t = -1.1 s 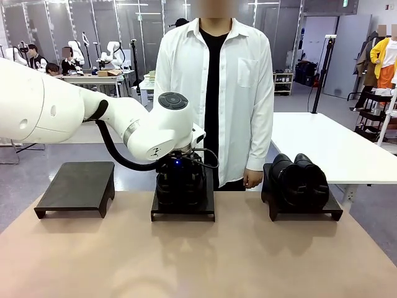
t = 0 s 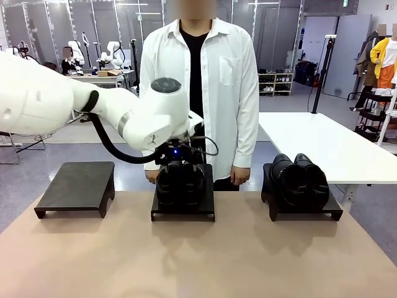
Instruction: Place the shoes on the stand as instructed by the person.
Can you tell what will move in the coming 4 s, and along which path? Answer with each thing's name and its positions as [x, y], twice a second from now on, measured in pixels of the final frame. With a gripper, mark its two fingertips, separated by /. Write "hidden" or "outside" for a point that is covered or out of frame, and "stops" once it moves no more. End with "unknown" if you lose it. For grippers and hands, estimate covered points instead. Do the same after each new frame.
robot's left gripper: [194, 169]/[168, 169] [174, 159]/[148, 168] [117, 145]/[97, 166] [50, 168]/[40, 197] outside outside stops

